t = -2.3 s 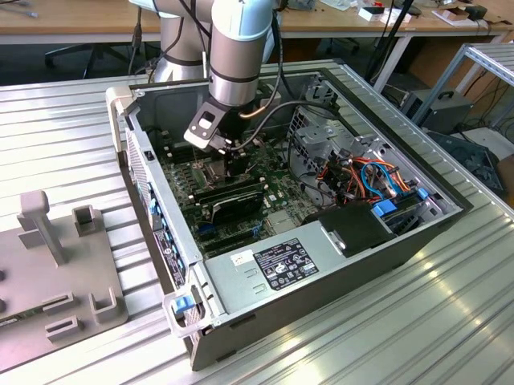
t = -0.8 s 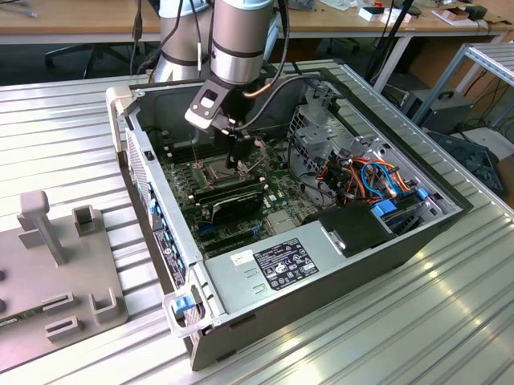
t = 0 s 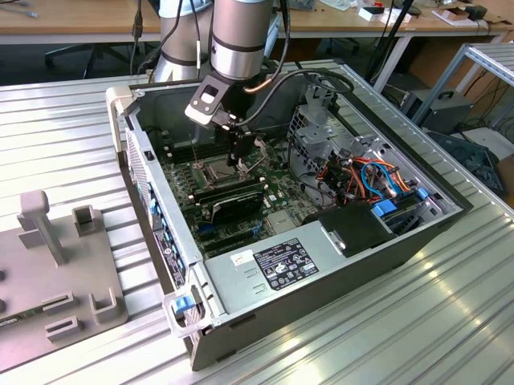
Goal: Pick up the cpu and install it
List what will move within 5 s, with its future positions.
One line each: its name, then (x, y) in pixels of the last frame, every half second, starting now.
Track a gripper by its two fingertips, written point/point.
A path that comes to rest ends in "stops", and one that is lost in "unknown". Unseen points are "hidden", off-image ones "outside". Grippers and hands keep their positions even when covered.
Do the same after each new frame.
gripper: (233, 163)/(220, 143) (233, 162)/(221, 142) (234, 160)/(221, 140) (234, 160)/(221, 140) (234, 160)/(221, 140) (232, 159)/(222, 143) (229, 155)/(225, 148) (227, 151)/(227, 151) (227, 151)/(227, 151) (227, 154)/(226, 154) (226, 158)/(226, 158)

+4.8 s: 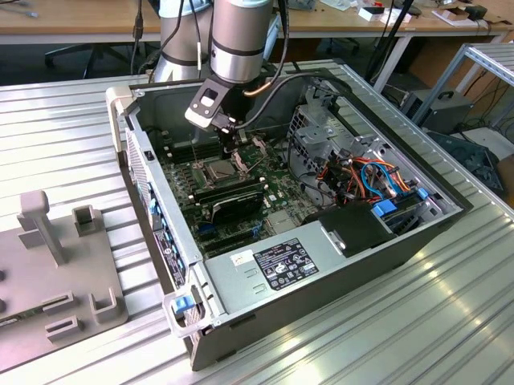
gripper: (226, 157)/(226, 157) (226, 159)/(226, 159) (226, 164)/(226, 164) (225, 166)/(225, 166) (224, 168)/(224, 168) (224, 169)/(224, 169) (224, 170)/(224, 169) (224, 170)/(224, 170) (224, 171)/(224, 170) (224, 168)/(224, 168) (225, 163)/(225, 163)

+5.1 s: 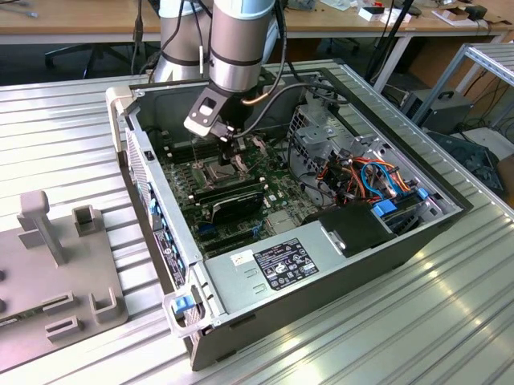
gripper: (225, 162)/(225, 162) (226, 158)/(226, 158) (227, 154)/(227, 154) (227, 153)/(227, 153) (227, 153)/(227, 153) (227, 153)/(227, 153) (227, 152)/(227, 152) (228, 147)/(228, 147) (228, 146)/(228, 145) (230, 145)/(230, 145) (236, 144)/(236, 144)

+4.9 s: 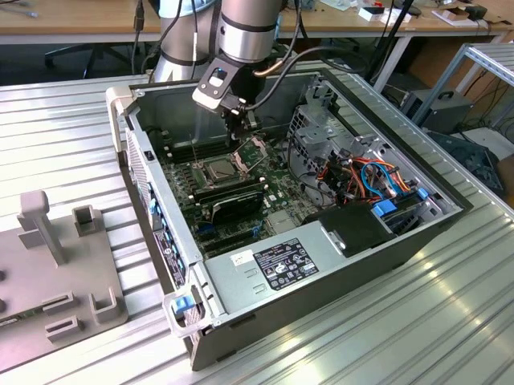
gripper: (235, 144)/(234, 144) (244, 142)/(244, 142) (257, 140)/(257, 139) (269, 137)/(269, 137) (271, 137)/(271, 137) (274, 138)/(274, 137) (274, 140)/(274, 140) stops

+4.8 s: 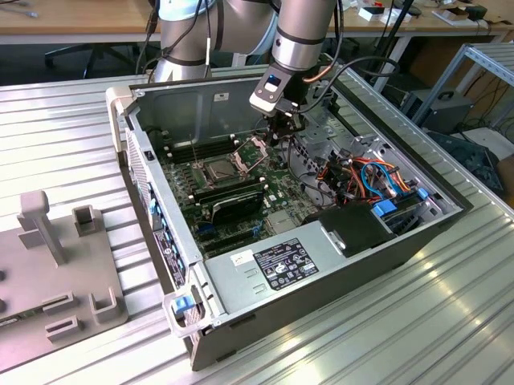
metal CPU socket retention frame: (251, 155) (249, 154) (248, 154) (247, 154) (245, 153) (244, 153) (242, 152) (241, 152) (237, 155) (231, 160) (226, 165)
gripper: (273, 143)/(273, 143) (273, 144)/(273, 144) (269, 145)/(268, 145) (266, 146)/(266, 145) (262, 147)/(262, 146) (257, 148)/(257, 147) (256, 148)/(256, 148) (254, 148)/(254, 148) (250, 149)/(250, 149) (246, 150)/(245, 150) (244, 150)/(244, 150)

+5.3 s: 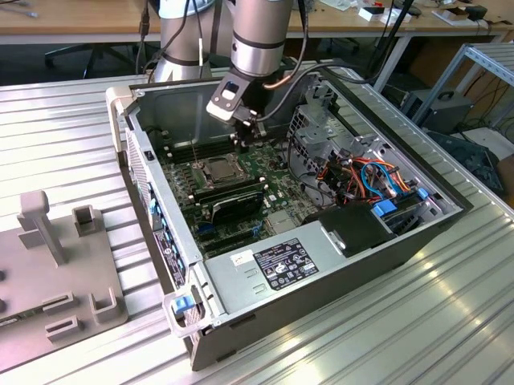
gripper: (243, 151)/(243, 151) (237, 153)/(237, 152) (232, 156)/(232, 156) (227, 158)/(226, 157) (225, 158)/(225, 158) (223, 159)/(222, 159) (220, 161)/(220, 160) (214, 169)/(214, 169) stops

